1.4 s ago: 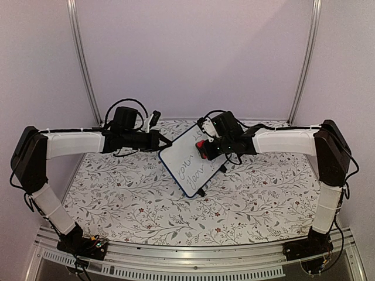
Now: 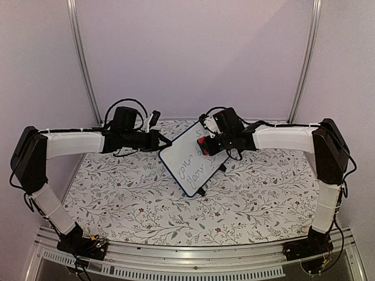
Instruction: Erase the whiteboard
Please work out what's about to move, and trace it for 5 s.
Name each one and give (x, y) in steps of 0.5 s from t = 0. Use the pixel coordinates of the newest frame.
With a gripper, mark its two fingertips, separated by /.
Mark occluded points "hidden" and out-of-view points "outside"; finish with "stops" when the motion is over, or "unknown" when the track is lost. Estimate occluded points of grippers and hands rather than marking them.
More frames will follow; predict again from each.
red and black eraser: (204, 145) (203, 142) (202, 139) (201, 136) (205, 142) (206, 140) (206, 138) (207, 142) (201, 132) (206, 140) (205, 130)
robot's right gripper: (203, 145)/(206, 144) (200, 138)/(204, 136) (205, 147)/(208, 146) (200, 136)/(203, 135) (202, 140)/(205, 139) (206, 141)/(209, 140) (201, 134)/(204, 133) (206, 144)/(209, 142) (198, 133)/(201, 131) (204, 142)/(208, 140) (204, 130)/(207, 128)

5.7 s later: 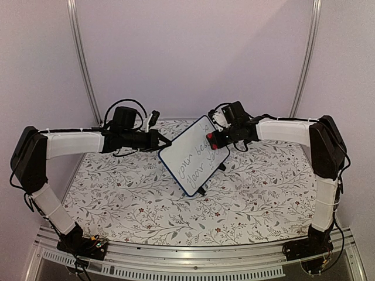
red and black eraser: (213, 140) (206, 124) (212, 139) (209, 131) (213, 134) (216, 137) (214, 135) (215, 136) (213, 132) (215, 135) (213, 127)
robot's right gripper: (211, 141)/(214, 140) (204, 124)/(208, 123) (211, 139)/(214, 138) (209, 132)/(212, 131) (211, 135)/(213, 134) (212, 135)/(215, 135) (209, 130)/(212, 129) (213, 137)/(216, 136) (209, 128)/(212, 127) (214, 139)/(217, 138) (210, 126)/(213, 125)

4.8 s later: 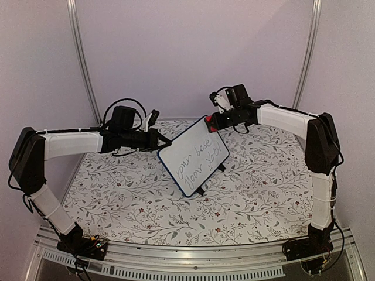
red and black eraser: (212, 124) (216, 135) (219, 139) (219, 143) (203, 155) (197, 160) (194, 161) (192, 164) (190, 166) (182, 166) (181, 173)
robot's left gripper: (170, 143)/(170, 143) (170, 143)/(171, 143) (168, 143)/(173, 141) (161, 136)/(173, 133) (150, 129)/(164, 127) (153, 148)/(163, 146) (157, 147)/(164, 146) (159, 149)/(165, 148) stops
robot's right gripper: (209, 124)/(212, 123) (215, 139)/(218, 138) (218, 131)/(221, 130) (218, 143)/(221, 142) (200, 158)/(203, 156) (196, 160)/(199, 158) (192, 161)/(196, 159) (191, 164)/(194, 162) (189, 167)/(193, 165) (180, 167)/(184, 164) (178, 174)/(181, 172)

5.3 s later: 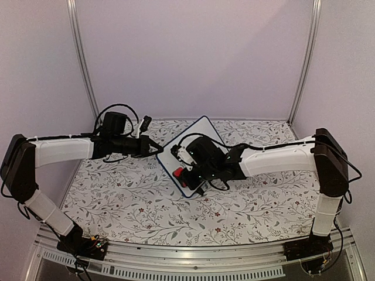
red and black eraser: (181, 177) (182, 177) (177, 170) (174, 168) (185, 179) (180, 168) (183, 169) (183, 164) (184, 161) (191, 171) (184, 161)
robot's right gripper: (181, 178)/(184, 175) (187, 183)/(190, 181) (171, 164)/(174, 161) (174, 169)/(177, 166) (186, 181)/(189, 179) (180, 166)/(183, 163) (185, 172)/(188, 170) (187, 174)/(190, 171) (183, 160)/(186, 158) (192, 173)/(195, 171) (183, 160)/(186, 158)

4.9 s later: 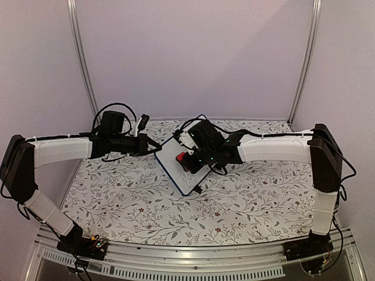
red and black eraser: (184, 161) (188, 165) (192, 164) (191, 155) (192, 160) (191, 162) (196, 163) (197, 152) (202, 157) (198, 150) (198, 153)
robot's right gripper: (184, 162)/(187, 159) (189, 166)/(192, 164) (192, 167)/(195, 165) (190, 157)/(193, 155) (195, 167)/(198, 165) (186, 155)/(189, 153) (197, 170)/(200, 168) (195, 145)/(198, 143) (203, 162)/(206, 160) (197, 152)/(200, 150) (195, 151)/(198, 149)

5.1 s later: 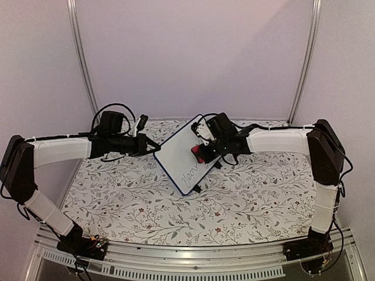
red and black eraser: (199, 154) (202, 158) (195, 149) (195, 153) (197, 154) (200, 148) (204, 155) (204, 157) (204, 157) (200, 145) (205, 154)
robot's right gripper: (197, 155)/(200, 153) (200, 159)/(203, 157) (192, 146)/(195, 144) (193, 157)/(196, 155) (197, 154)/(200, 153) (199, 148)/(202, 147) (203, 156)/(206, 154) (199, 148)/(201, 146) (204, 159)/(206, 158) (199, 145)/(202, 143) (205, 156)/(208, 154)

